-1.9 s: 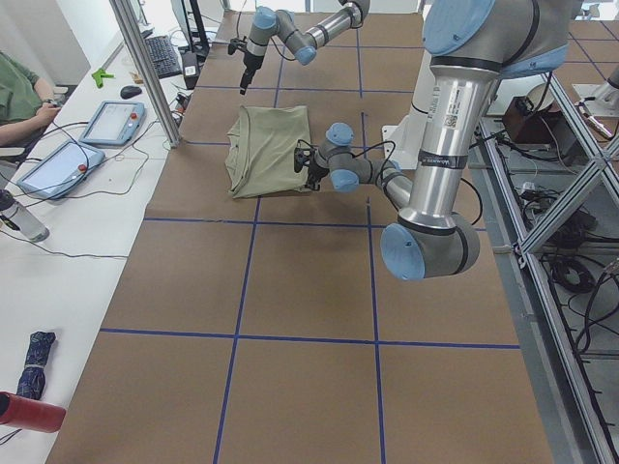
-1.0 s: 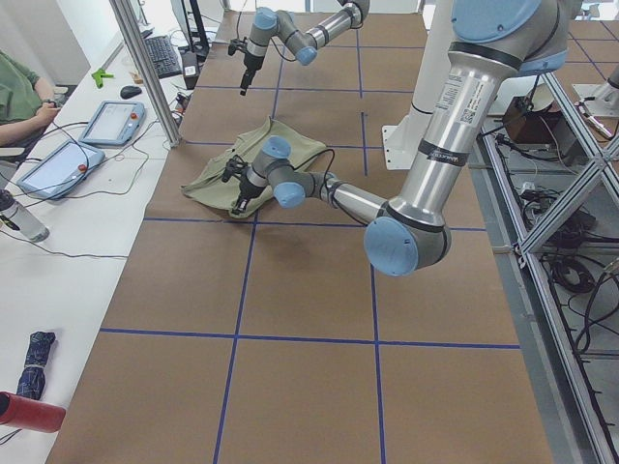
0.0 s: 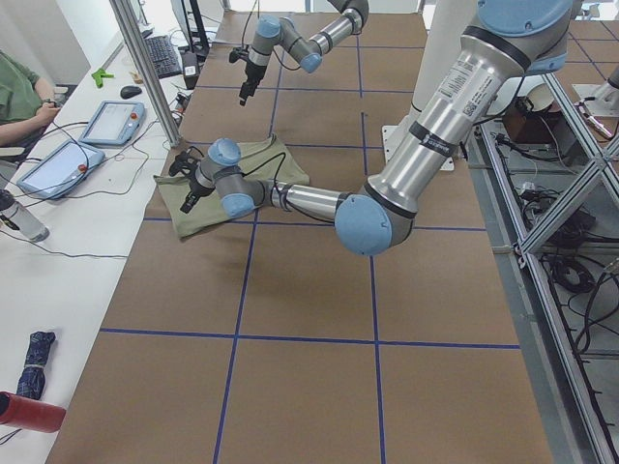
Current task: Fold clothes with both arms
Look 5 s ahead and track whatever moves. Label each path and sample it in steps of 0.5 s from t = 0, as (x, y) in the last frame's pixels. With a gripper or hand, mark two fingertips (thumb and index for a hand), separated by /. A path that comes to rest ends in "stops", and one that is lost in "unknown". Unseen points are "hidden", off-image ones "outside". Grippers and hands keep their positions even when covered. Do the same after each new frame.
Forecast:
olive green shirt: (227, 186) (227, 186) (227, 186) (227, 186) (227, 186) (227, 186) (231, 182) (239, 175) (248, 168) (259, 159) (273, 150)
robot's left gripper: (184, 210)/(193, 197) (202, 209)/(214, 188) (205, 211)/(215, 189) stops
robot's right gripper: (242, 105)/(250, 96) (233, 128)/(244, 120) (238, 143)/(245, 134) (241, 145)/(246, 137) (243, 147)/(247, 139) (244, 147)/(248, 140) (245, 147)/(248, 141) (246, 144)/(246, 144) (262, 131)/(262, 131) (295, 117)/(295, 117) (320, 105)/(320, 105)

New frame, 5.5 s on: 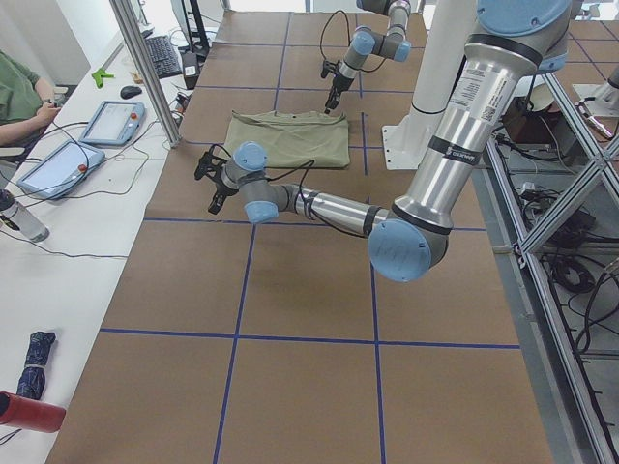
robot's left gripper: (212, 209)/(222, 187) (213, 208)/(223, 186) (214, 208)/(224, 186) (216, 207)/(225, 185) (216, 207)/(226, 185) (217, 206)/(226, 184) (218, 206)/(227, 184) (219, 206)/(228, 184) (219, 204)/(229, 182) (240, 185)/(246, 162) (298, 160)/(297, 138)
robot's right gripper: (326, 114)/(326, 108) (341, 122)/(337, 109) (344, 123)/(338, 109) (344, 122)/(338, 108) (344, 122)/(341, 114) (343, 120)/(342, 117) (340, 113)/(340, 113) (351, 112)/(351, 112) (354, 117)/(355, 113) (343, 108)/(346, 104) (331, 99)/(337, 98)

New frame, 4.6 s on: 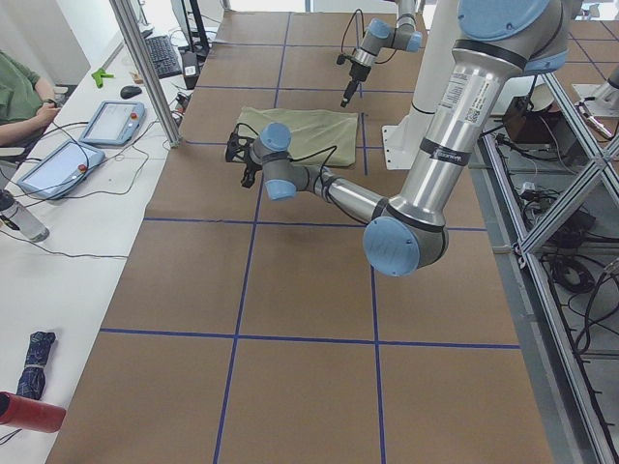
person's hand: (52, 104)/(60, 108) (52, 104)/(60, 108) (52, 105)/(60, 109) (49, 111)/(55, 115) (46, 116)/(51, 120) (50, 112)/(53, 117) stops
robot's left gripper: (246, 180)/(251, 157) (306, 160)/(305, 138) (338, 162)/(332, 144) (344, 166)/(339, 150) (348, 167)/(342, 151) stops
robot's right gripper: (341, 107)/(345, 103) (329, 98)/(336, 98) (320, 96)/(328, 95) stops

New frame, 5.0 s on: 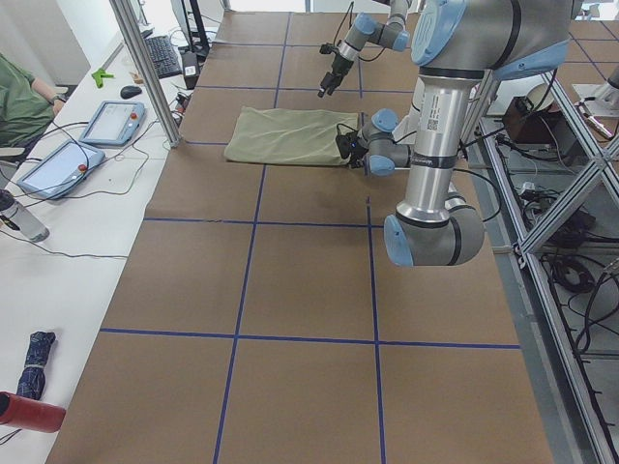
olive green shirt: (293, 137) (293, 137) (293, 137) (293, 137) (293, 137) (293, 137) (293, 137) (298, 136) (304, 135) (310, 134) (311, 137)
robot's left gripper: (347, 165)/(343, 153) (345, 159)/(345, 158) (345, 158)/(345, 157) (344, 157)/(344, 156) (345, 157)/(344, 156) (344, 157)/(344, 156) (344, 157)/(344, 156) (344, 156)/(344, 155) (346, 145)/(346, 144) (360, 114)/(360, 113) (359, 118)/(359, 117)
robot's right gripper: (319, 97)/(327, 95) (319, 99)/(328, 97) (330, 111)/(341, 107) (340, 120)/(351, 116) (343, 123)/(353, 118) (343, 125)/(353, 120) (345, 126)/(350, 123) (345, 126)/(348, 125) (346, 119)/(347, 119) (362, 90)/(363, 90) (356, 91)/(357, 91)

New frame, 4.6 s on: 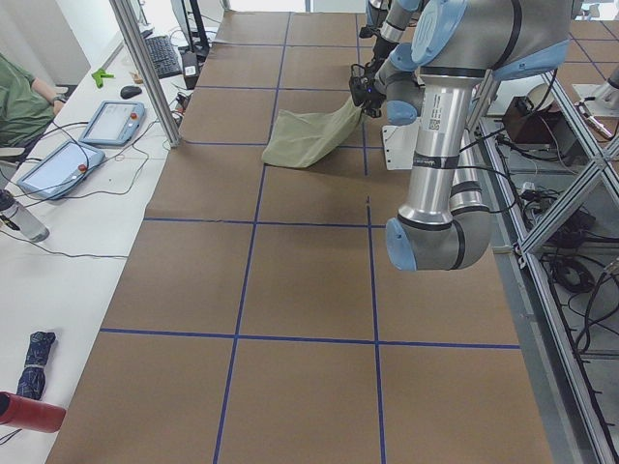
robot's left gripper: (362, 112)/(362, 111) (356, 121)/(356, 120) (325, 136)/(325, 135) (299, 140)/(299, 139) (291, 147)/(291, 146) (289, 147)/(288, 146) (287, 150)/(287, 143) (284, 157)/(286, 138) stops
robot's right gripper: (364, 88)/(365, 88) (352, 93)/(353, 93) (323, 110)/(324, 110) (310, 111)/(311, 110) (300, 115)/(301, 115) (297, 115)/(298, 114) (294, 116)/(298, 113) (304, 122)/(311, 112) (313, 134)/(315, 120) (306, 135)/(307, 120) (279, 125)/(283, 110)

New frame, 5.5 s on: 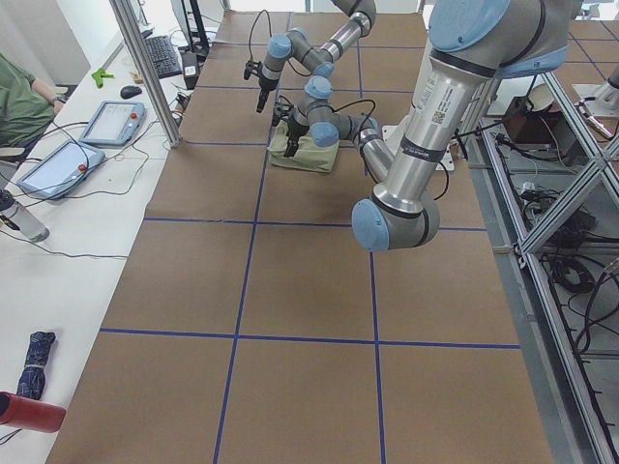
robot's left gripper: (286, 156)/(289, 137) (291, 167)/(293, 150) (290, 169)/(292, 153) (270, 173)/(272, 158) (251, 179)/(253, 164) (242, 175)/(249, 159) (223, 198)/(238, 182) (208, 265)/(230, 242) (241, 338)/(254, 304) (277, 357)/(284, 320) (281, 339)/(289, 304)
robot's right gripper: (259, 112)/(263, 98) (261, 108)/(264, 95) (261, 108)/(265, 95) (261, 108)/(265, 95) (262, 107)/(266, 96) (261, 88)/(262, 77) (265, 44)/(263, 33) (286, 12)/(283, 3) (307, 10)/(306, 2) stops

